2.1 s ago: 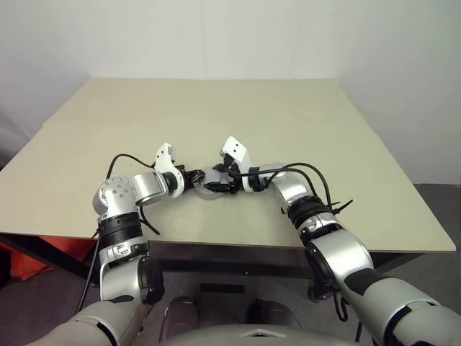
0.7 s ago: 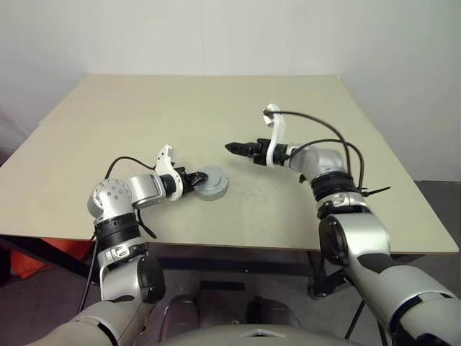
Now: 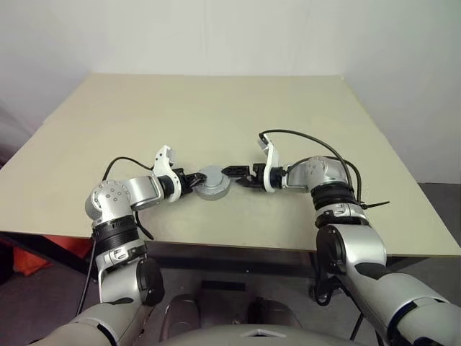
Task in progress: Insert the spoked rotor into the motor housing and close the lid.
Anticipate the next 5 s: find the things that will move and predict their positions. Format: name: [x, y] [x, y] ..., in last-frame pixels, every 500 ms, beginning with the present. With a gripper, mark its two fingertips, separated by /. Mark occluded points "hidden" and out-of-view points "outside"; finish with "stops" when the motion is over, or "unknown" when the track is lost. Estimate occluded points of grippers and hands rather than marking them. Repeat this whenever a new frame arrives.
grey round motor housing with lid: [212, 182] [210, 182] [207, 181] [207, 176] [208, 167] [207, 155] [200, 143] [194, 131] [190, 123] [191, 128] [192, 132]
left gripper: [207, 177]/[201, 185] [202, 177]/[197, 185] [197, 175]/[192, 183] [194, 169]/[190, 176] [191, 159]/[187, 166] [186, 149]/[182, 157] [185, 137]/[182, 152] [184, 125]/[182, 147] [184, 116]/[183, 143] [182, 117]/[182, 144] [180, 118]/[180, 145]
right gripper: [221, 171]/[235, 181] [210, 173]/[225, 185] [198, 174]/[215, 188] [198, 171]/[212, 182] [200, 163]/[210, 173] [201, 152]/[208, 162] [195, 138]/[202, 152] [189, 125]/[195, 143] [186, 116]/[192, 136] [187, 121]/[193, 141] [187, 127]/[194, 145]

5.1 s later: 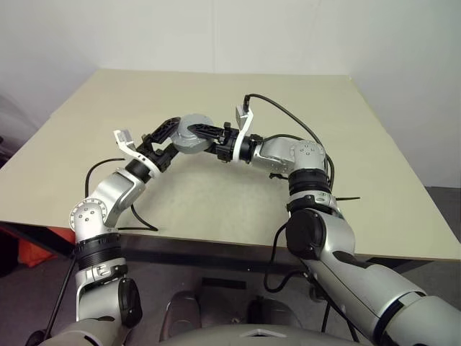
grey round motor housing with lid: [192, 133] [193, 133] [193, 133] [194, 135] [196, 138] [197, 140] [177, 144] [157, 148] [146, 160] [142, 164] [142, 165]
left gripper: [180, 118]/[180, 146] [180, 121]/[180, 140] [180, 120]/[180, 140] [181, 123]/[181, 141] [182, 126]/[182, 143] [182, 129]/[183, 145] [162, 136]/[163, 150] [141, 143]/[144, 156] [130, 154]/[134, 166] [125, 156]/[129, 168] [113, 151]/[117, 163]
right gripper: [187, 128]/[194, 146] [187, 128]/[194, 146] [187, 128]/[194, 146] [188, 126]/[197, 145] [188, 123]/[199, 145] [189, 121]/[202, 145] [191, 121]/[203, 144] [194, 122]/[205, 142] [194, 122]/[205, 142] [193, 124]/[205, 143] [196, 134]/[205, 147]

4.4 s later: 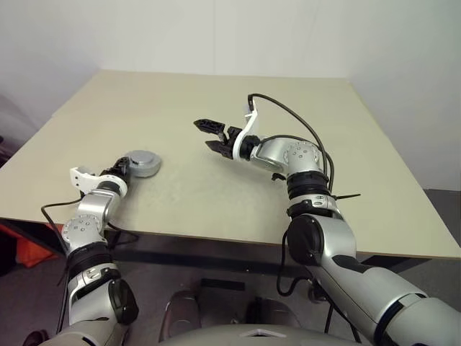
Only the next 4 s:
left gripper: [128, 157]/[131, 169] [116, 152]/[120, 164] [104, 147]/[108, 158] [102, 130]/[104, 143] [181, 155]/[165, 149] [198, 170]/[182, 161] [197, 159]/[179, 152] [192, 156]/[173, 151] [195, 152]/[178, 149]
right gripper: [193, 123]/[205, 142] [195, 132]/[205, 146] [197, 142]/[205, 151] [202, 156]/[215, 156] [249, 141]/[263, 131] [250, 168]/[260, 154] [242, 160]/[254, 147] [241, 146]/[259, 130] [245, 134]/[262, 125]

